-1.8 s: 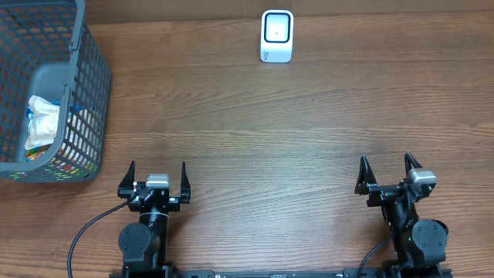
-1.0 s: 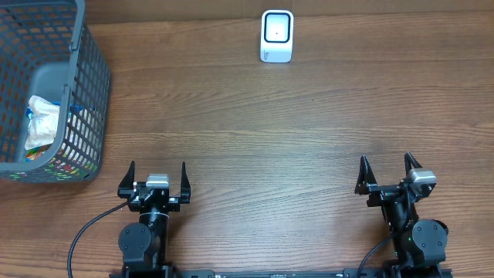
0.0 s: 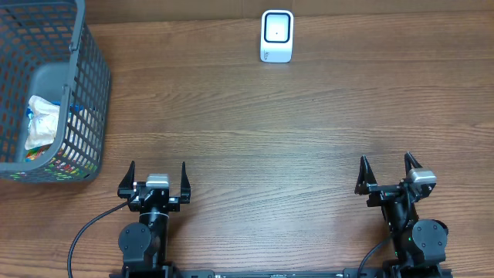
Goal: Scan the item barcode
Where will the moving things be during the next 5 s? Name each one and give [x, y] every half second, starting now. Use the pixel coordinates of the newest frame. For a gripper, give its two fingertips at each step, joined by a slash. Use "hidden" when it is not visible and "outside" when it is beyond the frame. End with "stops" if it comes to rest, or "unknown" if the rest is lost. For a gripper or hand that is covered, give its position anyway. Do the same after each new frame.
robot's left gripper: [137, 163]/[179, 164] [137, 163]/[179, 164] [137, 163]/[179, 164] [137, 163]/[179, 164] [146, 160]/[188, 165] [149, 159]/[191, 165] [149, 158]/[191, 165] [148, 156]/[192, 166] [148, 154]/[193, 164] [143, 134]/[189, 145] [139, 116]/[185, 128]
robot's right gripper: [362, 159]/[404, 155] [362, 159]/[404, 155] [362, 159]/[404, 155] [362, 159]/[404, 155] [363, 158]/[405, 154] [363, 158]/[405, 154] [362, 158]/[405, 153] [359, 159]/[401, 149] [359, 159]/[402, 148] [360, 157]/[403, 145] [356, 144]/[399, 133]

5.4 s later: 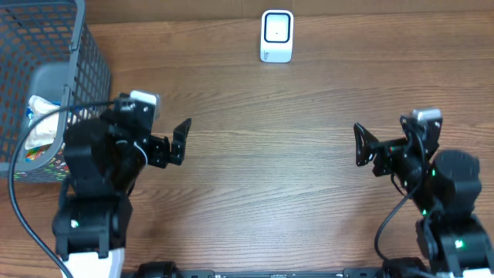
crumpled white pouch: [46, 124] [46, 124] [46, 124] [46, 124] [46, 124] [46, 124] [48, 124] [46, 112] [88, 110] [162, 122] [208, 133]
robot's left gripper: [139, 107]/[184, 119] [140, 87]/[185, 98] [110, 73]/[160, 77] outside/[6, 76] outside/[24, 98] [23, 133]/[52, 106] [51, 143]/[72, 125] [59, 126]/[59, 126] [3, 61]/[3, 61] [178, 92]/[178, 92] [195, 130]/[207, 130]
robot's right gripper: [354, 127]/[397, 117] [350, 112]/[392, 103] [333, 106]/[370, 97] [330, 109]/[366, 102] [330, 112]/[366, 105] [328, 120]/[363, 114] stops

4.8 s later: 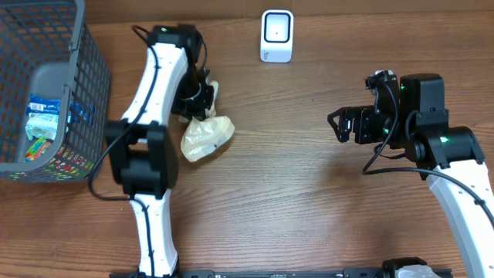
crumpled white pouch: [207, 130] [211, 138] [211, 138] [211, 138] [211, 138] [211, 138] [211, 138] [211, 138] [211, 138] [211, 138] [199, 141]
green Haribo candy bag: [56, 156] [56, 156] [56, 156] [56, 156] [56, 156] [56, 157] [57, 158] [57, 158] [39, 111] [132, 90] [203, 134]
robot's left gripper: [201, 123]/[201, 123] [191, 116]/[207, 116] [149, 53]/[185, 52] [31, 77]/[67, 60] [1, 107]/[31, 83] [15, 160]/[38, 136] [46, 174]/[64, 154] [65, 168]/[65, 168] [22, 100]/[22, 100] [128, 80]/[128, 80] [226, 139]/[226, 139]

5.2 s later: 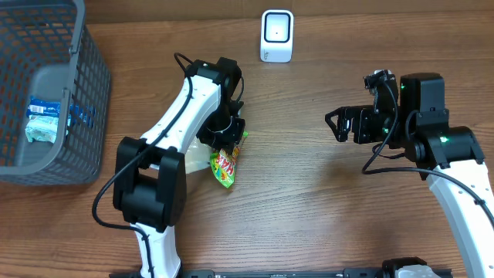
crumpled white pouch: [193, 143] [183, 136] stops
light teal packet: [45, 129] [45, 129] hidden [45, 129] [45, 129] [45, 129] [37, 117] [25, 96] [13, 76] [98, 80] [184, 119]
robot's left gripper: [227, 151]/[229, 151] [218, 107]/[240, 111] [62, 53]/[94, 37] outside/[6, 96] [40, 145]/[56, 125] [47, 147]/[64, 126] [43, 146]/[59, 123] [55, 140]/[55, 139] [49, 123]/[50, 122] [97, 82]/[99, 81] [196, 129]/[197, 129]

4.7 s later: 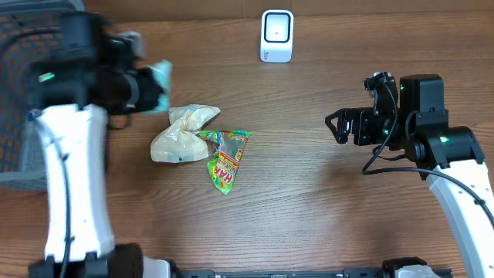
crumpled white pouch: [183, 136] [183, 136] [174, 129] stops
light teal packet: [159, 87] [201, 140] [188, 172] stops
dark blue snack packet: [62, 115] [62, 115] [62, 115] [62, 115] [62, 115] [61, 115] [67, 110] [103, 79] [138, 49] [192, 106] [216, 137]
robot's left gripper: [160, 98]/[162, 98] [200, 141]/[202, 141] [182, 122]/[207, 119] [58, 47]/[100, 24] outside/[20, 69] [65, 125]/[82, 103] [77, 114]/[78, 114] [35, 72]/[35, 72] [117, 33]/[117, 33] [222, 110]/[222, 110] [220, 102]/[221, 102]

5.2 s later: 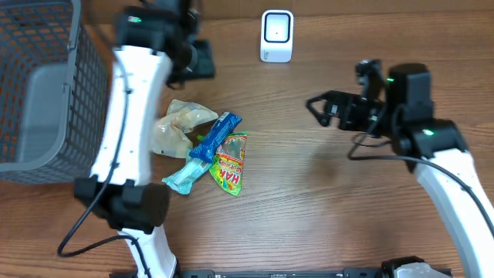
green Haribo candy bag: [228, 160] [228, 160] [229, 161] [235, 161] [243, 160] [241, 162] [234, 165] [235, 163] [235, 162] [237, 162] [241, 161]
dark blue snack packet: [216, 137] [215, 138] [215, 139] [221, 139] [228, 137] [224, 140] [220, 143] [221, 142] [220, 140] [224, 139] [231, 139]
robot's left gripper: [183, 71]/[206, 66] [132, 65]/[160, 53] [131, 69]/[159, 58] [136, 75]/[163, 64] [133, 73]/[160, 63] [130, 75]/[157, 65] [124, 77]/[164, 63] stops
robot's right gripper: [300, 107]/[327, 109] [218, 123]/[247, 130] [203, 146]/[226, 150] [224, 149]/[228, 150] [232, 147]/[235, 147] [228, 149]/[231, 148] [221, 153]/[224, 153] [222, 152]/[225, 151] [219, 149]/[226, 147] [217, 146]/[223, 144] [231, 139]/[232, 138]

